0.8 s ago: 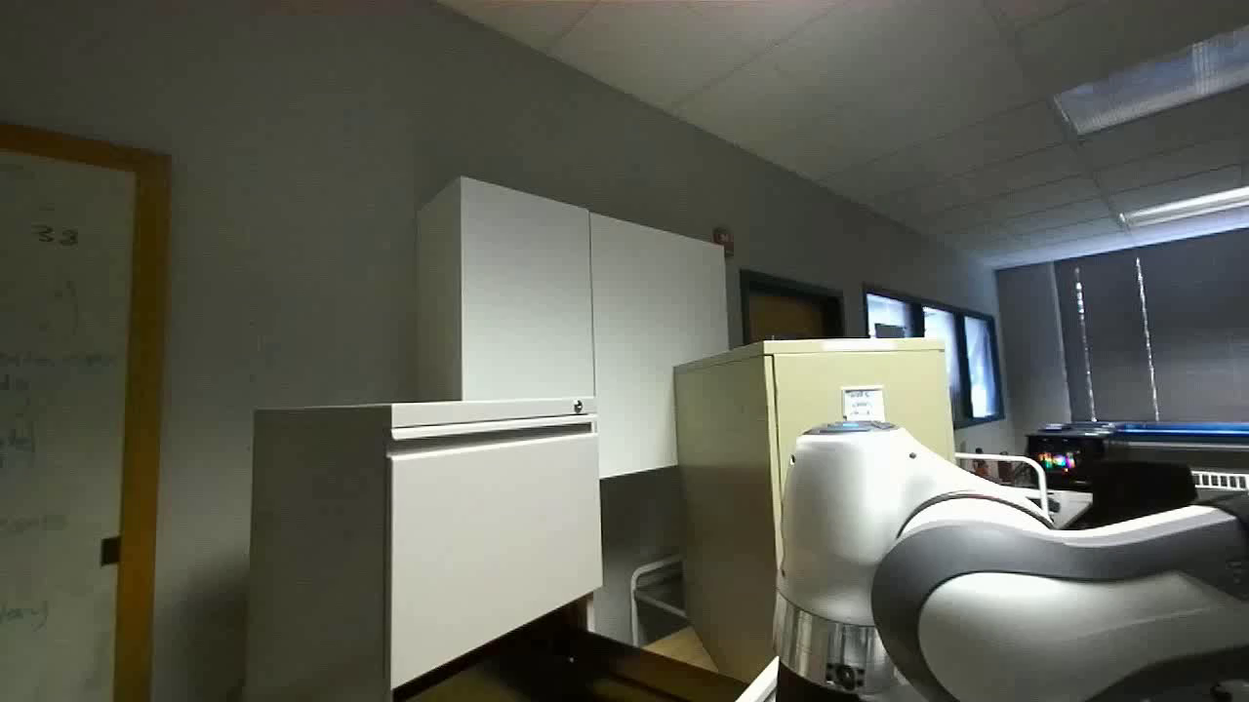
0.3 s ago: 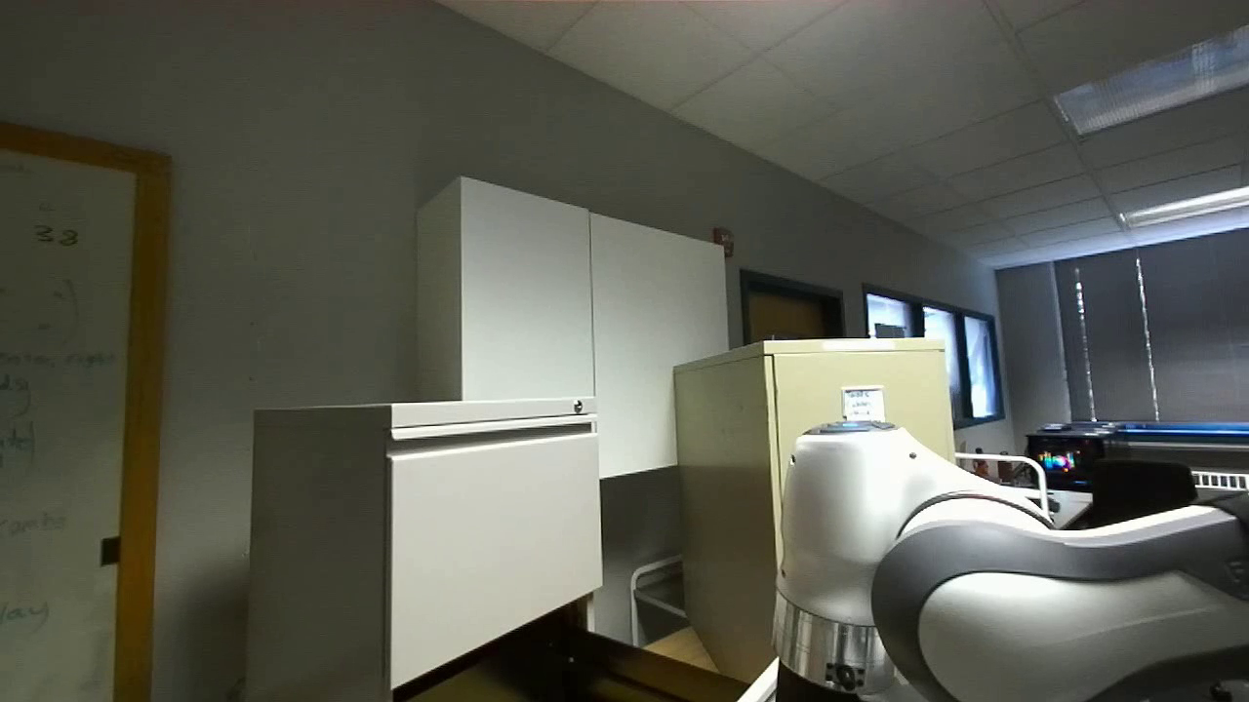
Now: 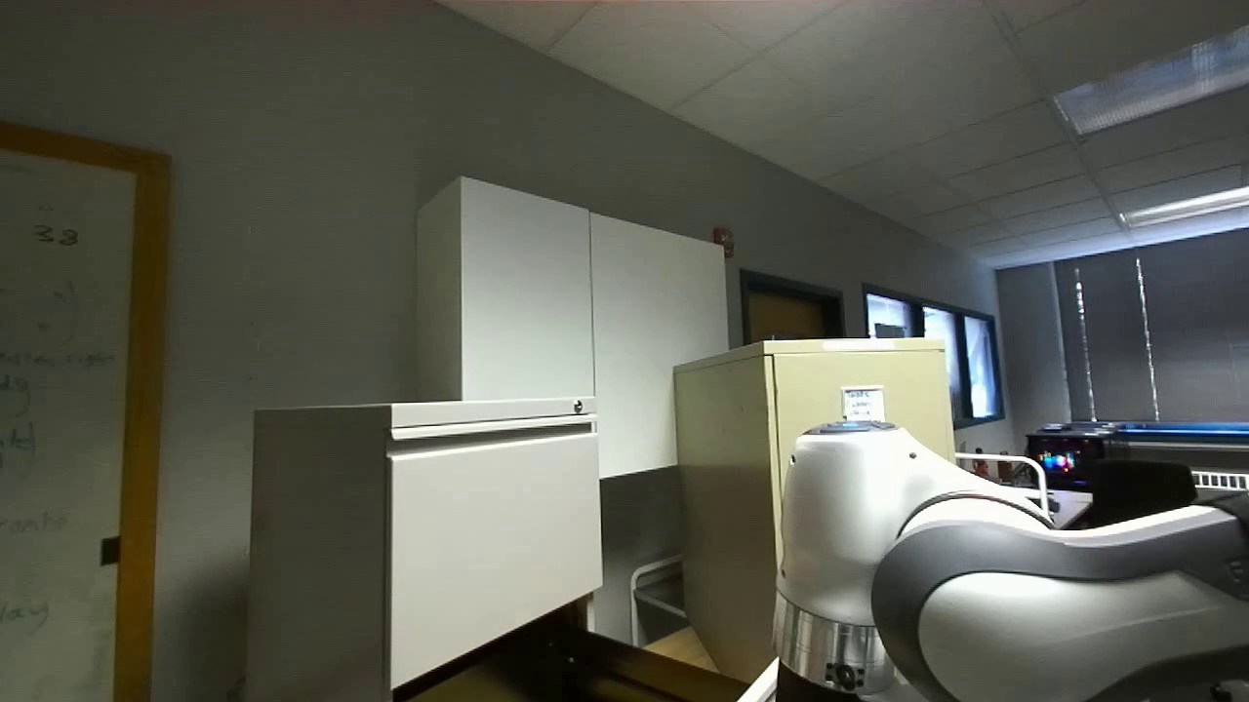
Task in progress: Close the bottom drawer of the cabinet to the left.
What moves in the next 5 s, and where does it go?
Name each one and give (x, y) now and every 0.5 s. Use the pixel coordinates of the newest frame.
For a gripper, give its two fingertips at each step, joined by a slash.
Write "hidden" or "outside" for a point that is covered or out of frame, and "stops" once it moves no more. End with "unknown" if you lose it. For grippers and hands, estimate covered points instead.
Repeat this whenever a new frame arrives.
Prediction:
gripper: outside outside outside outside outside outside (741, 699)/(740, 699) (739, 678)/(738, 678) (780, 628)/(780, 628) (802, 673)/(802, 673) outside

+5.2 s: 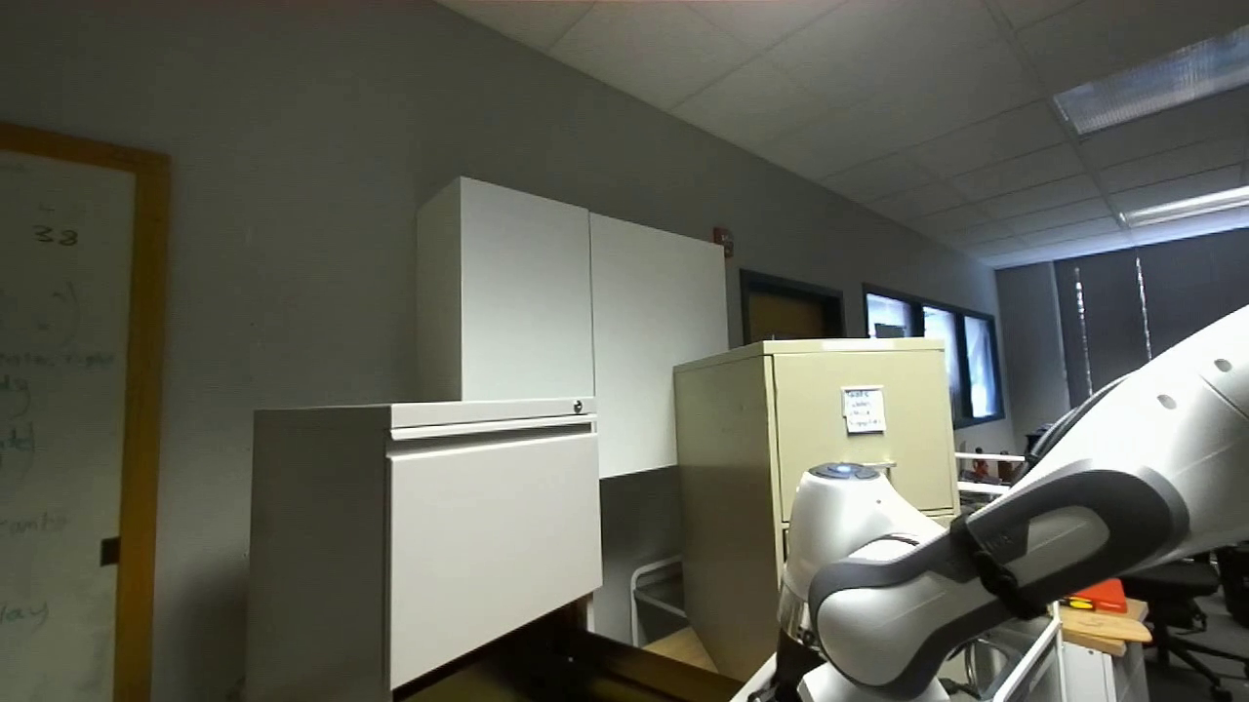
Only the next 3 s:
light gray cabinet drawer: (609, 675) (584, 674) (567, 672) (556, 670) (549, 669) (540, 671) (531, 671)
gripper: outside outside outside outside (583, 665)/(582, 665) (550, 655)/(550, 655) (530, 646)/(530, 646)

